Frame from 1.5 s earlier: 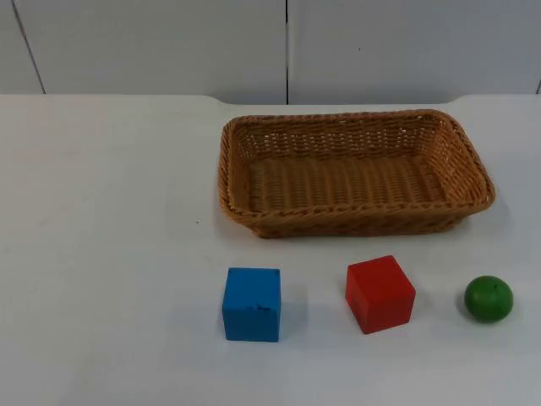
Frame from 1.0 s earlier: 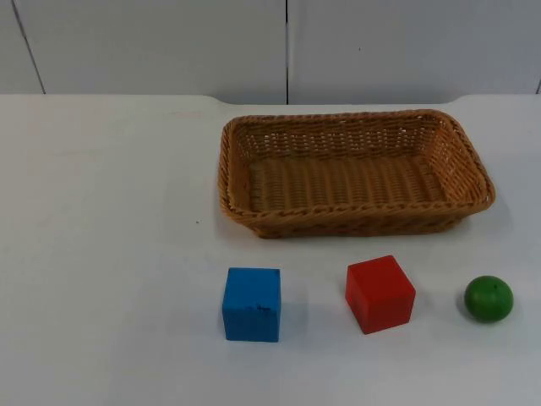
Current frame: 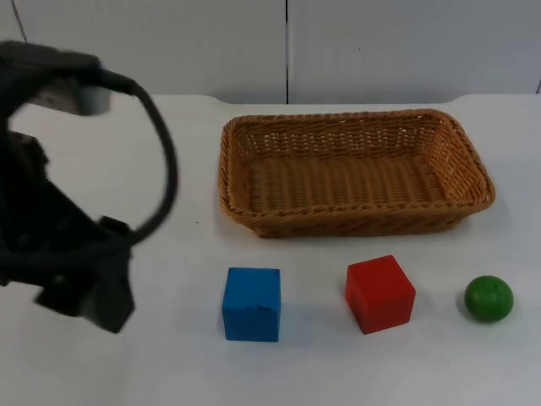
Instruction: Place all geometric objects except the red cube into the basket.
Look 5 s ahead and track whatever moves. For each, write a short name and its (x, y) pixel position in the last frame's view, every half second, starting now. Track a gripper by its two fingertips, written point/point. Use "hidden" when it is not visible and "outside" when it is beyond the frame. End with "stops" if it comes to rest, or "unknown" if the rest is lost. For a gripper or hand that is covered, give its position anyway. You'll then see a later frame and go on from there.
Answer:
blue cube: (252, 304) (252, 304) (252, 304) (252, 304) (252, 304) (239, 311) (249, 270) (275, 198) (300, 126) (304, 129) (304, 150)
left gripper: (0, 292)/(116, 331) (84, 285)/(189, 313) (167, 277)/(261, 296) (197, 301)/(287, 317) (213, 293)/(291, 304) (205, 306)/(273, 320) (217, 267)/(281, 285) (244, 194)/(307, 215) (270, 121)/(332, 145) (276, 114)/(338, 137) (276, 124)/(339, 145)

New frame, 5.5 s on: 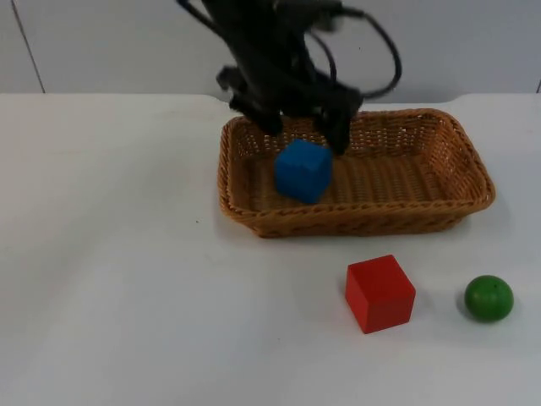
green ball: (489, 299) (489, 299) (489, 299) (489, 299) (489, 299) (489, 299) (489, 299) (489, 299) (489, 299) (489, 299) (522, 200)
left gripper: (276, 134)/(340, 153) (198, 64)/(276, 81) (73, 56)/(163, 63) outside outside outside outside outside outside outside outside
right gripper: outside outside outside outside outside outside outside (463, 293)/(539, 275) (448, 302)/(538, 274) (461, 304)/(513, 288) (495, 202)/(539, 191)

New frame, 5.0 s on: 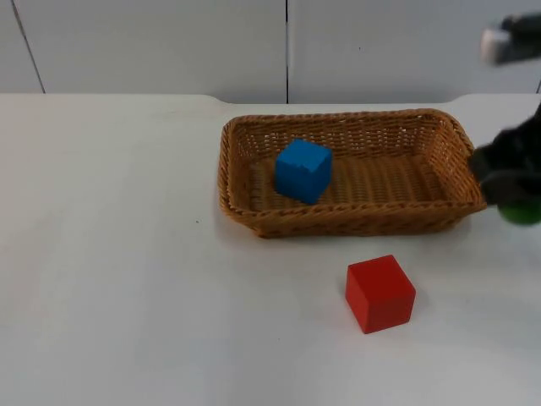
green ball: (522, 200) (472, 177) (422, 154) (414, 165) (421, 184) (442, 191) stops
right gripper: (495, 202)/(539, 191) (448, 179)/(493, 168) (401, 156)/(444, 145) (383, 164)/(436, 152) (376, 152)/(443, 139) (382, 52)/(465, 38) outside outside outside outside outside

